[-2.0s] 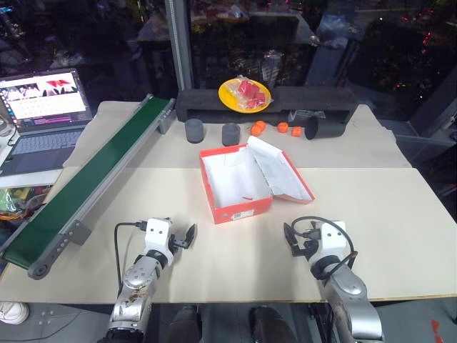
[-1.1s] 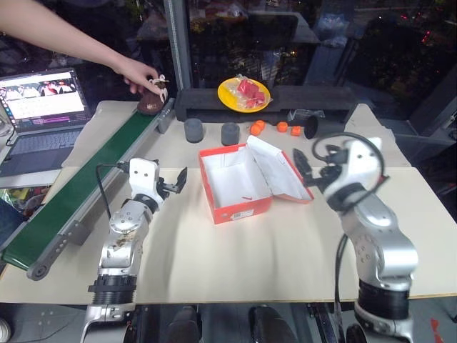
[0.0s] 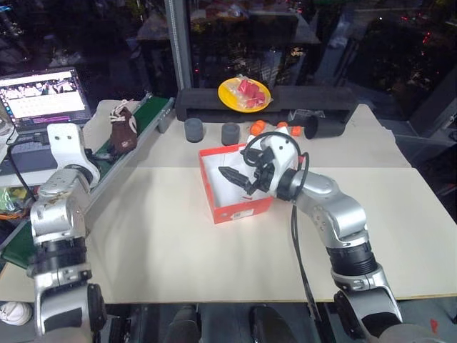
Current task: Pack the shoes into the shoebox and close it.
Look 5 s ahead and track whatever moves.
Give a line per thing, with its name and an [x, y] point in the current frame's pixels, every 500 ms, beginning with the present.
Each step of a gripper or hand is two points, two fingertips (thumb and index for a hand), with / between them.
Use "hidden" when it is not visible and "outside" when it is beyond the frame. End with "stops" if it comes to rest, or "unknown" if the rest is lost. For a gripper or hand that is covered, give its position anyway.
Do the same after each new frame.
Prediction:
brown shoe with pale laces: [124, 131] [103, 152] [96, 161] [137, 119] [216, 112] [251, 111] [257, 104] [246, 153] [244, 173] [245, 177] [246, 177]
left gripper: [117, 149]/[87, 148] [111, 154]/[82, 150] [104, 164]/[84, 154] [141, 127]/[121, 120] [215, 122]/[202, 114] [250, 120]/[240, 112] [259, 118]/[239, 112] [205, 145]/[179, 134] [202, 158]/[174, 147] [203, 161]/[176, 150] [190, 164]/[162, 155]
right gripper: [218, 168]/[241, 152] [214, 172]/[236, 153] [218, 173]/[239, 154] [230, 147]/[253, 140] [244, 117]/[262, 120] [253, 106]/[268, 112] [261, 102]/[267, 108] [249, 147]/[256, 144] [242, 168]/[247, 157] [235, 154]/[246, 138] [243, 157]/[263, 142]

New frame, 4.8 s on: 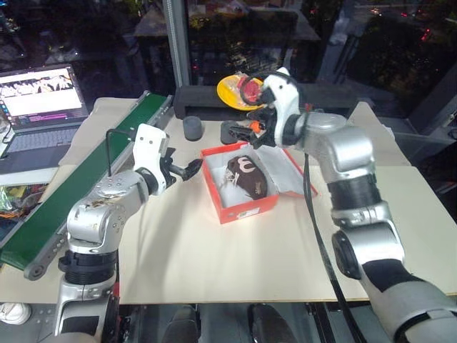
brown shoe with pale laces: hidden [114, 45] [132, 85] [138, 115] [120, 133] [103, 152] [120, 140] [191, 109] [255, 113] [257, 109] [258, 136]
left gripper: [202, 159]/[175, 148] [171, 171]/[141, 165] [149, 165]/[120, 161] [129, 160]/[98, 157] [119, 162]/[88, 158] [115, 169]/[86, 164] [132, 156]/[106, 150] [200, 131]/[173, 124] [262, 138]/[234, 130] [261, 140]/[231, 128] [196, 154]/[170, 146]
right gripper: [228, 129]/[247, 114] [265, 198]/[286, 184] [241, 188]/[262, 172] [217, 182]/[237, 164] [208, 182]/[227, 163] [211, 182]/[230, 163] [217, 160]/[235, 147] [237, 115]/[250, 118] [262, 92]/[272, 106] [264, 99]/[275, 102] [261, 125]/[274, 116]
human hand: outside [121, 44]/[129, 39] [58, 75]/[63, 60] outside outside outside outside outside outside outside outside

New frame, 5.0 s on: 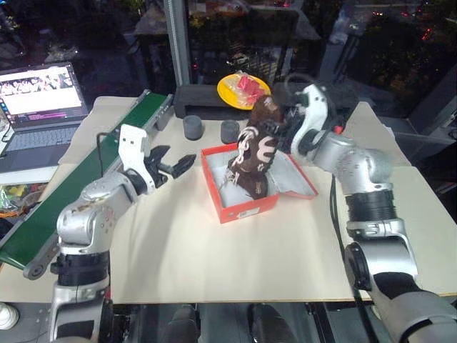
brown shoe with pale laces: [246, 177] [249, 177] [249, 178] [252, 182] [256, 184] [251, 182] [250, 182] [249, 180] [246, 178] hidden hidden
brown shoe with pale laces: [258, 136] [241, 173] [232, 190] [235, 196] [241, 196] [237, 195] [235, 195] [235, 195] [233, 194] hidden hidden
red shoebox with hinged lid: [251, 179] [251, 179] [249, 182] [251, 184] [254, 185] [251, 185] [250, 184] [251, 176] [244, 173] [236, 187] [237, 187]
left gripper: [196, 154]/[170, 146] [206, 176]/[180, 166] [209, 177]/[184, 166] [208, 181]/[182, 171] [212, 189]/[189, 171] [224, 189]/[207, 166] [226, 189]/[212, 163] [220, 188]/[206, 161] [219, 187]/[204, 161] [219, 186]/[200, 164] [213, 193]/[192, 174]
right gripper: [261, 125]/[274, 116] [236, 164]/[247, 150] [228, 184]/[238, 176] [220, 190]/[232, 180] [221, 161]/[238, 146] [283, 189]/[299, 174] [306, 205]/[316, 190] [292, 199]/[297, 183] [274, 181]/[285, 171] [238, 182]/[256, 176] [259, 183]/[281, 173]

